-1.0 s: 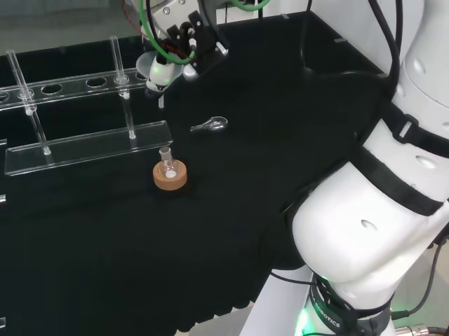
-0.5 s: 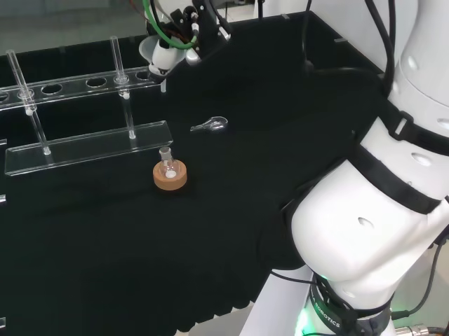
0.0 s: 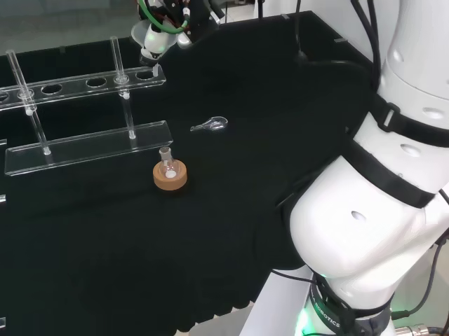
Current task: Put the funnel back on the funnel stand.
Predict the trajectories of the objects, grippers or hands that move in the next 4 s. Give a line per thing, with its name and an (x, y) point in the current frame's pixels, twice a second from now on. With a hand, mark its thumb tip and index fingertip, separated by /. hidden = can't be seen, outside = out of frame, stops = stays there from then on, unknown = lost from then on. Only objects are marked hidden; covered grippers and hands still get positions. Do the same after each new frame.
translucent plastic funnel: (151, 41) (148, 35) (146, 33) (150, 39) (147, 45) (147, 55) (144, 70) stops
five-fingered robot hand: (146, 62)/(151, 50) (141, 55)/(148, 43) (140, 51)/(146, 40) (144, 56)/(150, 45) (140, 62)/(147, 50) (141, 72)/(147, 59) (133, 74)/(140, 50) (128, 74)/(135, 30) (135, 62)/(140, 15)

